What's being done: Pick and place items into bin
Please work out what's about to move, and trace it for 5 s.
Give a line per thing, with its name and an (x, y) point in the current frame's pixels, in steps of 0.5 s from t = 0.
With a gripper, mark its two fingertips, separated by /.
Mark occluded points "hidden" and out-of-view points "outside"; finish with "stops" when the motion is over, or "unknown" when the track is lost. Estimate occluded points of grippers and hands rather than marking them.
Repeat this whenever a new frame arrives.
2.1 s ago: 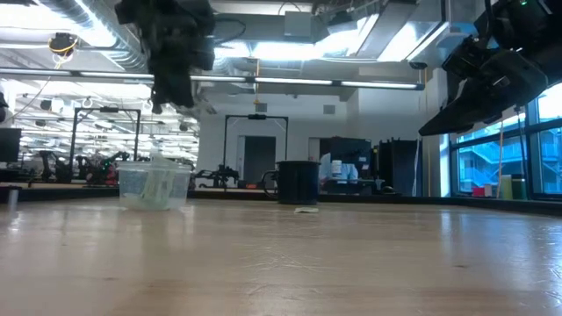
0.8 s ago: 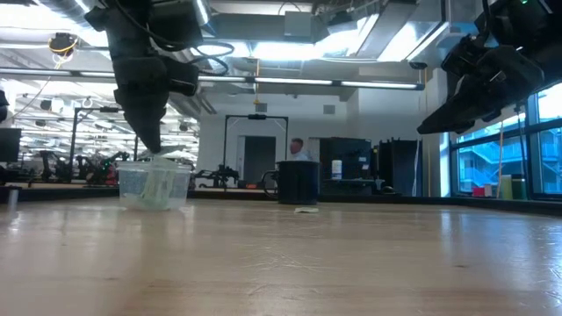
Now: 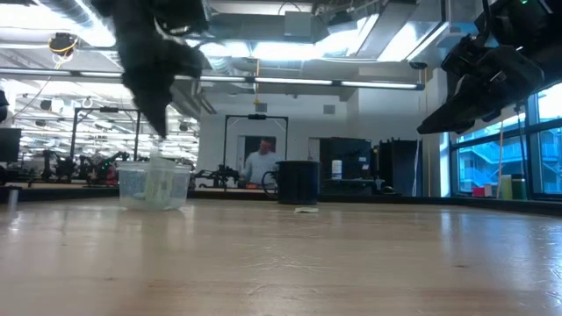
small pale paper wrapper: (306, 210) (306, 210) (306, 210) (306, 210) (306, 210) (306, 210) (306, 209) (304, 209) (296, 208) stops
robot's left gripper: (163, 136)/(163, 132) (182, 130)/(182, 127) (181, 79)/(180, 73) (163, 77)/(161, 70) (157, 98)/(157, 94) stops
robot's right gripper: (418, 126)/(414, 131) (412, 114)/(408, 120) (398, 73)/(394, 81) (342, 89)/(340, 93) (307, 165)/(307, 165) (309, 201)/(311, 200) (309, 202)/(310, 201) (306, 210)/(307, 210) (310, 222)/(310, 221) stops

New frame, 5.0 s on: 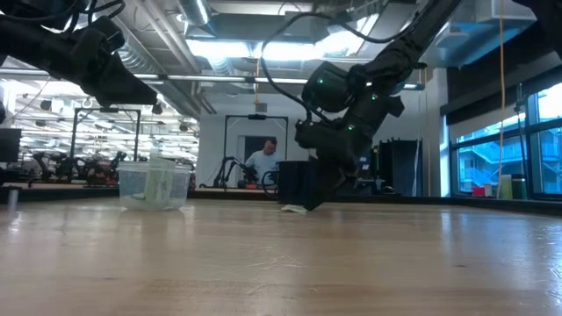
small pale paper wrapper: (294, 208) (293, 208) (293, 208) (308, 208) (324, 208) (354, 209) (386, 211) (389, 211) stops
robot's right gripper: (308, 220)/(310, 221) (304, 217)/(310, 220) (305, 214)/(311, 219) (318, 209)/(324, 210) (334, 213)/(343, 215) (364, 216)/(376, 217) (390, 222)/(401, 221) (392, 223)/(399, 222) (393, 223)/(399, 222) stops

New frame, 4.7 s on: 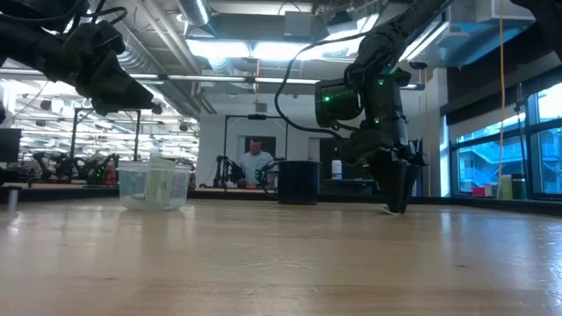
robot's left gripper: (152, 106)/(151, 99) (152, 106)/(151, 99) (152, 106)/(151, 99) (152, 106)/(151, 99) (152, 106)/(151, 99) (152, 106)/(152, 99) (152, 106)/(152, 99) (152, 106)/(151, 99) (163, 77)/(162, 69) (151, 46)/(151, 37) (140, 47)/(140, 39)
robot's right gripper: (394, 223)/(399, 222) (397, 221)/(397, 221) (405, 164)/(405, 164) (537, 95)/(537, 96) outside outside outside (468, 68)/(465, 76) (376, 38)/(371, 50) (422, 36)/(415, 48) (436, 57)/(430, 67)

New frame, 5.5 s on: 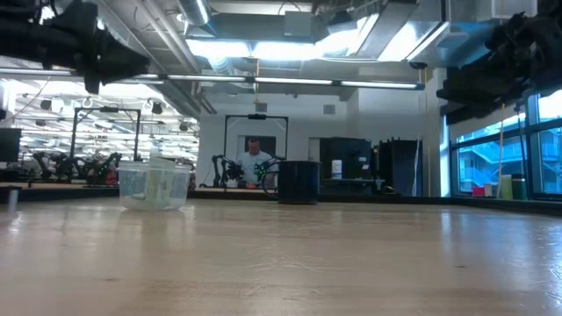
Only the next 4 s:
robot's left gripper: (148, 71)/(149, 63) (154, 99)/(156, 92) (154, 105)/(156, 99) stops

